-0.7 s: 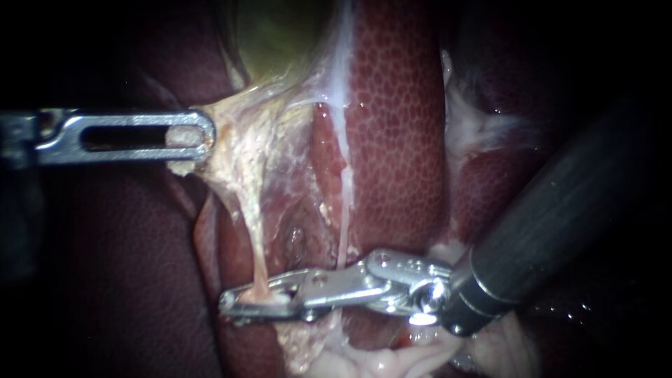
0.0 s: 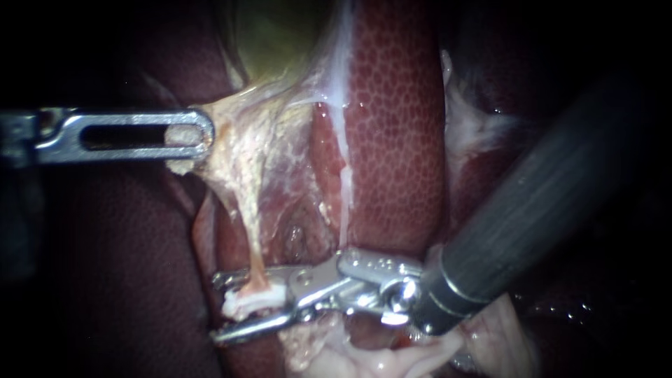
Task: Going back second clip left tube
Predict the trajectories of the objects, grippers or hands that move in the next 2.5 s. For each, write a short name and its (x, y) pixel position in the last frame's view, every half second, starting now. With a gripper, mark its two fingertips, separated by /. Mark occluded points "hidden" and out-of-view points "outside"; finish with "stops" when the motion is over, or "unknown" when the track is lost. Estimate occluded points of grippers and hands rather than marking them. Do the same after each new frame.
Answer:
white surgical clip: (254, 301) (269, 295) (269, 290) (270, 289) (272, 288) (289, 286)
gallbladder with pale duct: (265, 109) (265, 109) (265, 109) (266, 109) (267, 108) (280, 106)
left gripper: (213, 132)/(207, 145) (213, 132)/(207, 145) (213, 132)/(207, 145) (216, 132)/(210, 144) (219, 131)/(213, 144) (247, 132)/(240, 145)
right gripper: (214, 279)/(213, 338) (234, 273)/(238, 333) (317, 236)/(328, 299) (354, 209)/(365, 275) (391, 182)/(402, 252) (397, 180)/(407, 250)

